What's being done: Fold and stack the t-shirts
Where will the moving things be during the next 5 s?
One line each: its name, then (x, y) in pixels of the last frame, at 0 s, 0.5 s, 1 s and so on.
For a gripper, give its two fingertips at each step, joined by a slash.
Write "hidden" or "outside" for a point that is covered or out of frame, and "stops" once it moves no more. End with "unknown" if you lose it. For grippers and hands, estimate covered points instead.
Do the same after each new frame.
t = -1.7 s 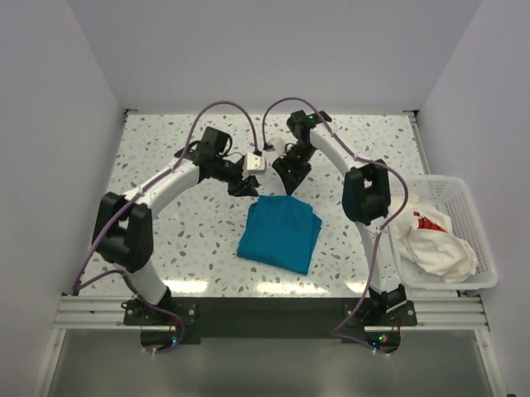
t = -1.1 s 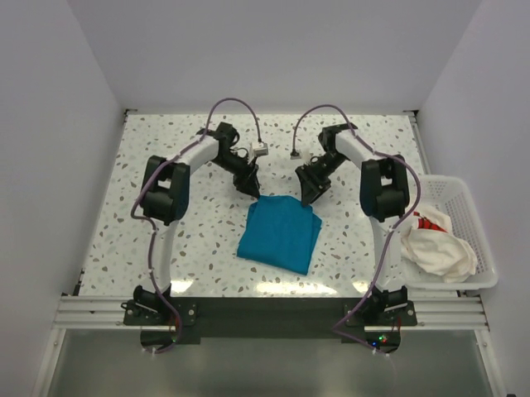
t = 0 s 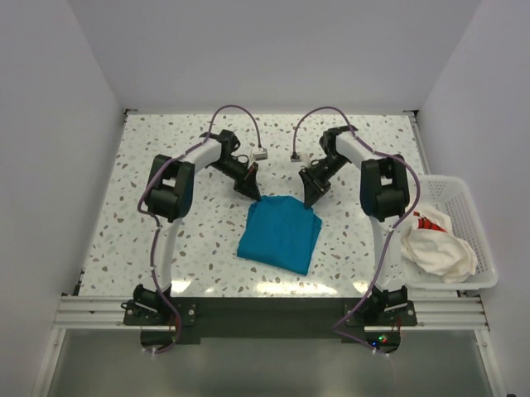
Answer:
folded blue t-shirt: (280, 233) (280, 233) (280, 233) (280, 232) (279, 230) (280, 226) (284, 220) (285, 209) (286, 207) (286, 207) (311, 189)
robot's left gripper: (261, 199)/(261, 199) (259, 199)/(259, 199) (259, 199)/(259, 199) (259, 198)/(259, 198) (258, 197)/(258, 197) (252, 187)/(252, 187) (253, 184)/(253, 184) (253, 178)/(254, 179) (234, 150)/(252, 163) (202, 158)/(227, 162) (201, 158)/(226, 163)
robot's right gripper: (306, 207)/(307, 206) (309, 208)/(313, 206) (309, 209)/(312, 209) (307, 210)/(313, 209) (313, 211)/(313, 211) (325, 212)/(325, 212) (329, 203)/(330, 203) (328, 187)/(331, 186) (314, 178)/(330, 170) (275, 221)/(292, 210) (305, 203)/(323, 192)

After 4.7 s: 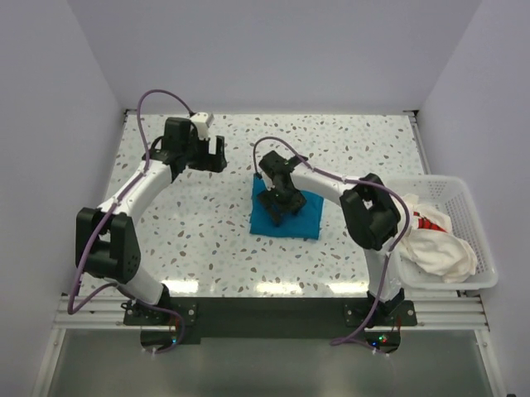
folded blue t-shirt: (287, 208) (334, 172) (355, 158) (371, 153) (378, 151) (379, 150) (380, 150) stops
robot's left gripper: (201, 159)/(226, 164) (203, 156)/(227, 162) (205, 151)/(229, 159) (209, 153)/(231, 161) (210, 154)/(232, 162) (212, 154)/(234, 162) (211, 155)/(233, 163) (210, 156)/(232, 163) (209, 155)/(231, 163) (204, 144)/(227, 151) (185, 143)/(210, 156)
robot's right gripper: (278, 224)/(295, 213) (328, 186)/(346, 176) (347, 173)/(366, 164) (364, 168)/(384, 159) (378, 164)/(399, 154) (363, 146)/(385, 139) (331, 134)/(336, 133) (341, 148)/(341, 147) (351, 146)/(352, 146) (330, 138)/(352, 129) (328, 165)/(349, 149)

